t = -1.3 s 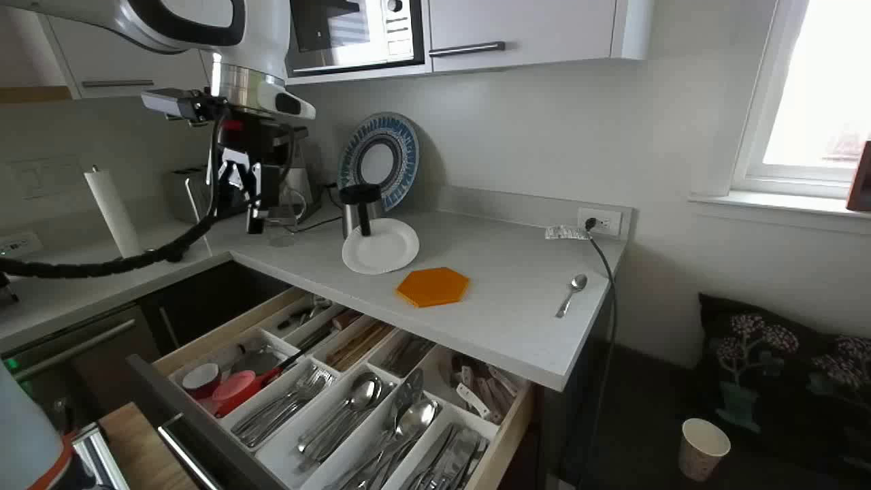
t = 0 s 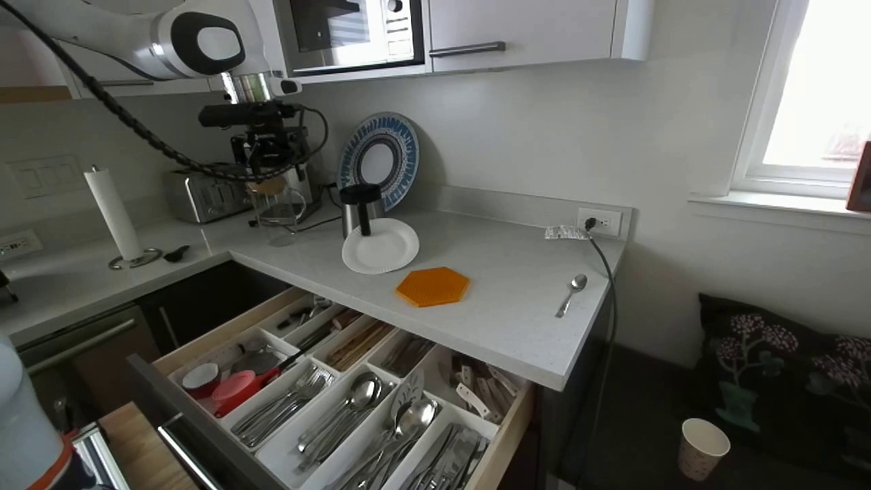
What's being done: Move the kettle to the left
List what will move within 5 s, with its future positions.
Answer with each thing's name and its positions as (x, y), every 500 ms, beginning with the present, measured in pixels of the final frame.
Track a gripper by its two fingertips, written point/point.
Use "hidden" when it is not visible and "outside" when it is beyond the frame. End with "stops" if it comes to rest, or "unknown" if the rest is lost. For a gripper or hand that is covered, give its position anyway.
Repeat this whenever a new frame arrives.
steel kettle with black lid and handle: (363, 215) (363, 215) (363, 215) (363, 215) (363, 215) (363, 215) (366, 215) (361, 214) (347, 213) (334, 212) (331, 212)
gripper: (303, 180)/(264, 183) (334, 174)/(301, 182) (355, 179)/(325, 187) (355, 178)/(325, 186) (363, 194)/(334, 202) (375, 198)/(348, 206) (373, 198)/(358, 202) (370, 200)/(361, 203) (353, 199)/(344, 202) (340, 197)/(331, 201) (344, 192)/(323, 200)

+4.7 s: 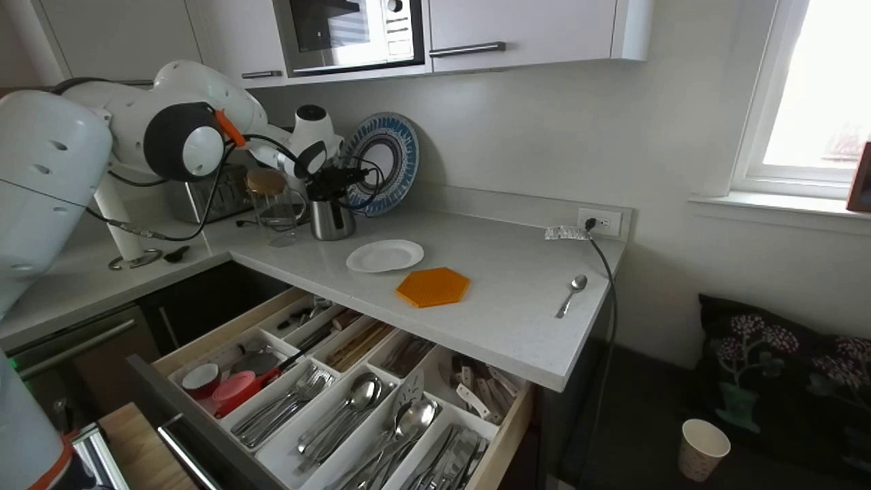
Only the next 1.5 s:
gripper: (340, 194)/(326, 200) (354, 195)/(328, 204) (379, 207)/(349, 212) (417, 215)/(385, 220)

